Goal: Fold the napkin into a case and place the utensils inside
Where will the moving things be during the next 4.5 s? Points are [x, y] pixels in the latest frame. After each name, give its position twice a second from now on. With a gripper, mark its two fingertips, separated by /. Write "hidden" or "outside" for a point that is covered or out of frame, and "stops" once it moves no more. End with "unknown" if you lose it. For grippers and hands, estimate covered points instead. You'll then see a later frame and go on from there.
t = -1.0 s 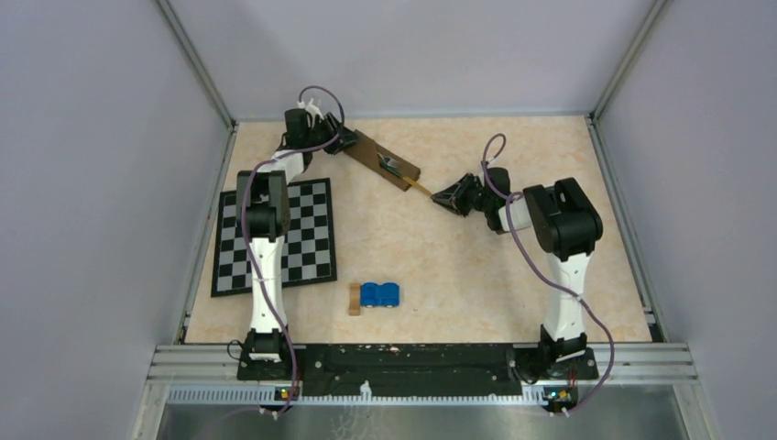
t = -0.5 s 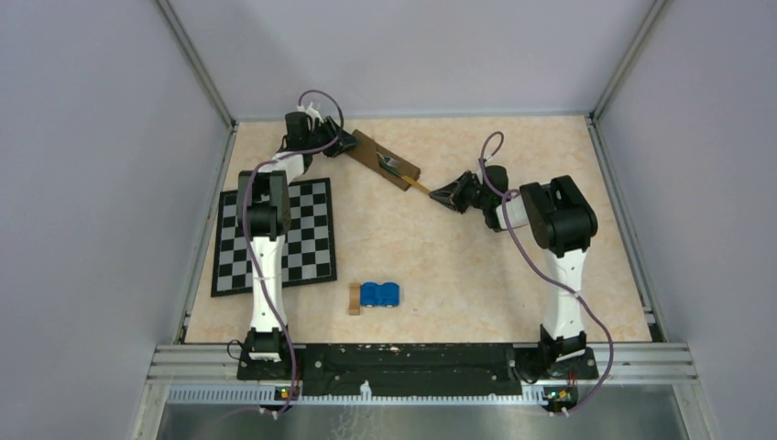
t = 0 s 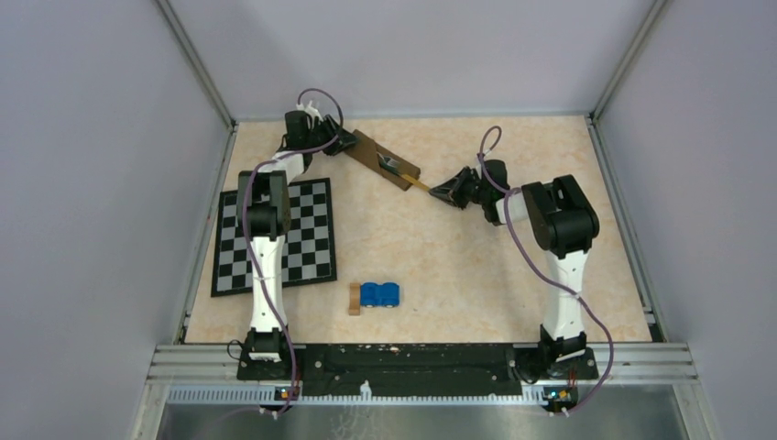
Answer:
gold-handled utensil: [408, 177] [406, 174] [401, 169] [396, 173] [391, 171] [385, 169] [380, 165] stops
robot's left gripper: [354, 142]/[358, 138] [354, 143]/[357, 139] [354, 144]/[357, 141] [351, 144]/[354, 140] [340, 142]/[344, 138] [341, 143]/[344, 139] [342, 143]/[345, 139] [342, 143]/[345, 139] [342, 144]/[346, 139] [335, 142]/[341, 133]
robot's right gripper: [431, 192]/[431, 192] [423, 187]/[423, 187] [410, 176]/[410, 176] [406, 183]/[406, 183] [406, 183]/[406, 183] [392, 178]/[392, 178] [384, 175]/[384, 175] [382, 176]/[382, 176] [381, 171]/[386, 175] [397, 166]/[409, 172]

